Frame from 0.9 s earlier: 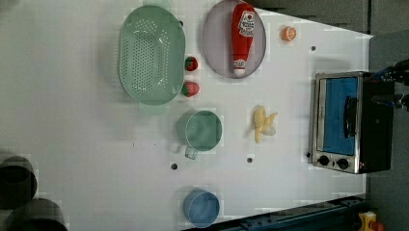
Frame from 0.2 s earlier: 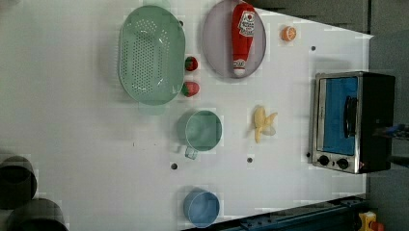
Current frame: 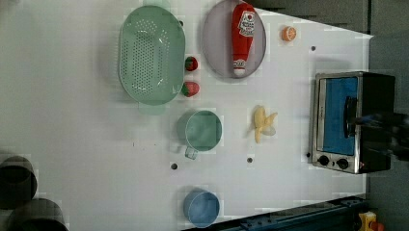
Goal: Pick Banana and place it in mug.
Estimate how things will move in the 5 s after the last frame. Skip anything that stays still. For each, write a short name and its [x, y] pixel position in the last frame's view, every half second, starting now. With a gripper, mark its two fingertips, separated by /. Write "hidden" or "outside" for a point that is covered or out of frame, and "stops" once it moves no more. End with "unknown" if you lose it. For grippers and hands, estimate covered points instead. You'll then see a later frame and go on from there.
peeled toy banana: [263, 124] [263, 124] [263, 124] [262, 126] [263, 125] [284, 128] [297, 132] [311, 136] [266, 144] [222, 146] [208, 135]
black robot gripper: [350, 121]/[365, 145] [272, 134]/[292, 142] [259, 123]/[276, 128] [252, 129]/[263, 130] [259, 127]/[266, 129] [280, 131]/[288, 133] [292, 136]/[299, 138] [304, 141]/[311, 143] [260, 148]/[268, 151] [219, 147]/[228, 151] [208, 133]/[216, 137]

